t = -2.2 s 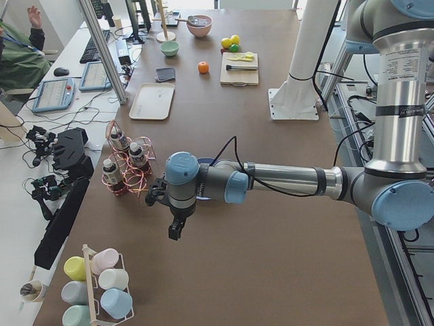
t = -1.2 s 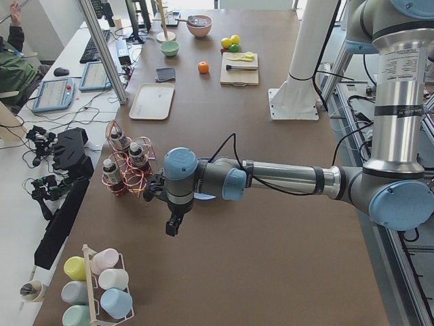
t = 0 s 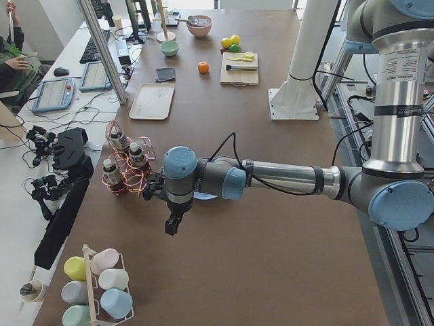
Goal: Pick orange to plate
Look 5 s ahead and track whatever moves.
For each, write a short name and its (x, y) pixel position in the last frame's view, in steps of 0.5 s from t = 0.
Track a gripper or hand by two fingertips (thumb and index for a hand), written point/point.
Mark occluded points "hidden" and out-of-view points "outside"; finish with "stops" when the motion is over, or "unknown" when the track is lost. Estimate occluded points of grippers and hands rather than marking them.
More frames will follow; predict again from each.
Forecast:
human hand on the right: (8, 9)/(12, 3) (12, 10)/(17, 5) (16, 10)/(22, 6) (17, 11)/(23, 7) (12, 11)/(18, 7) (13, 11)/(19, 7) stops
human hand on the left: (23, 57)/(30, 62) (16, 53)/(23, 59) (10, 49)/(17, 55) (14, 48)/(20, 54) (10, 45)/(15, 50) (8, 44)/(13, 50) (6, 43)/(10, 49) outside outside outside (7, 43)/(13, 48)
robot's left gripper: (174, 231)/(186, 209) (174, 231)/(186, 209) (174, 231)/(186, 209) (175, 229)/(186, 207) (176, 224)/(187, 202) (173, 215)/(185, 193) (171, 213)/(183, 192) (168, 217)/(181, 195) (172, 214)/(182, 194) (183, 205)/(191, 186) (192, 203)/(201, 185)
robot's right gripper: (217, 4)/outside (217, 4)/outside (217, 4)/outside (217, 4)/outside (217, 4)/outside (217, 4)/outside (216, 3)/outside (212, 7)/(213, 2) (206, 15)/(208, 10) (203, 22)/(206, 18) (201, 26)/(204, 22)

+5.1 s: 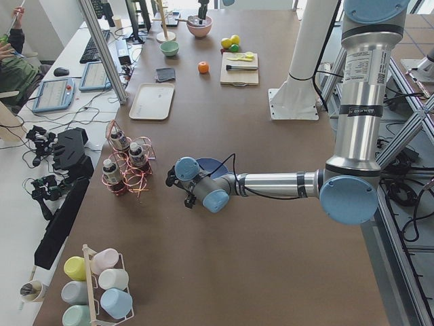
blue plate: (206, 179) (207, 177) (207, 176) (202, 161) (195, 140) (195, 110) (198, 100) (200, 92) (203, 90) (206, 92) (209, 96)
human hand on the right: (15, 12)/(22, 8) (14, 13)/(21, 9) (14, 14)/(20, 10) (13, 16)/(20, 12) (13, 17)/(20, 13) (11, 18)/(17, 14) stops
robot's left gripper: (193, 203)/(201, 185) (195, 203)/(203, 186) (199, 199)/(202, 193) (197, 192)/(197, 191) (187, 160)/(187, 159) (190, 128)/(191, 128) (197, 112)/(197, 111) (200, 104)/(200, 104) (202, 103)/(202, 102) (205, 104)/(205, 103) (209, 108)/(209, 108)
robot's right gripper: (201, 27)/(204, 22) (199, 31)/(202, 27) (198, 34)/(201, 29) (198, 36)/(201, 32) (198, 39)/(202, 35) (199, 50)/(201, 44) (199, 62)/(200, 55) (198, 69)/(200, 62) (201, 72)/(202, 65) (202, 73)/(203, 66) (198, 69)/(199, 63)

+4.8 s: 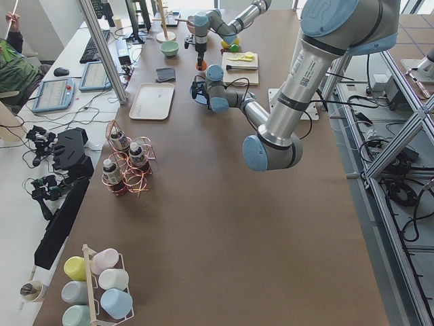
orange fruit: (201, 65) (199, 61) (201, 63) (204, 69) (210, 82) (213, 92) (212, 97) stops
human hand on the right: (8, 18)/(14, 15) (8, 18)/(14, 15) (8, 19)/(15, 16) (9, 20)/(15, 17) (11, 19)/(17, 17) (12, 19)/(18, 17) (13, 20)/(18, 17) (13, 21)/(19, 18) stops
human hand on the left: outside outside outside outside outside (7, 48)/(14, 52) outside outside (1, 49)/(4, 53) outside outside
robot's left gripper: (208, 107)/(208, 106) (210, 111)/(211, 110) (207, 116)/(208, 105) (194, 118)/(198, 105) (180, 125)/(187, 112) (173, 132)/(183, 120) (172, 136)/(182, 124) (172, 138)/(182, 125) (175, 138)/(184, 125) (173, 150)/(183, 136) (160, 174)/(174, 158)
robot's right gripper: (200, 72)/(201, 65) (197, 66)/(198, 60) (197, 64)/(198, 59) (202, 75)/(204, 69) (209, 88)/(211, 82) (211, 99)/(212, 92) (210, 103)/(211, 96) (206, 101)/(209, 93) (199, 83)/(203, 75) (199, 57)/(202, 49) (204, 30)/(205, 24)

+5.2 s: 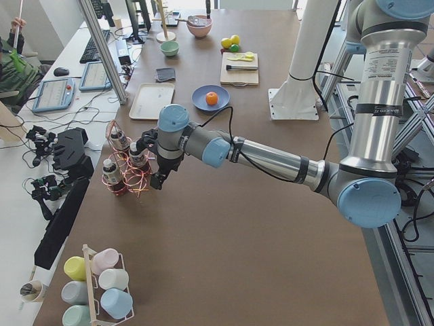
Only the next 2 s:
human hand on the left: outside (5, 53)/(8, 57) (6, 54)/(10, 58) (9, 56)/(14, 60) (11, 58)/(18, 62)
robot's left gripper: (159, 188)/(174, 171) (162, 212)/(176, 193) (175, 225)/(186, 204) (180, 230)/(190, 208) (178, 229)/(189, 207)
robot's right gripper: (208, 21)/(208, 15) (217, 7)/(216, 1) (221, 5)/outside stops

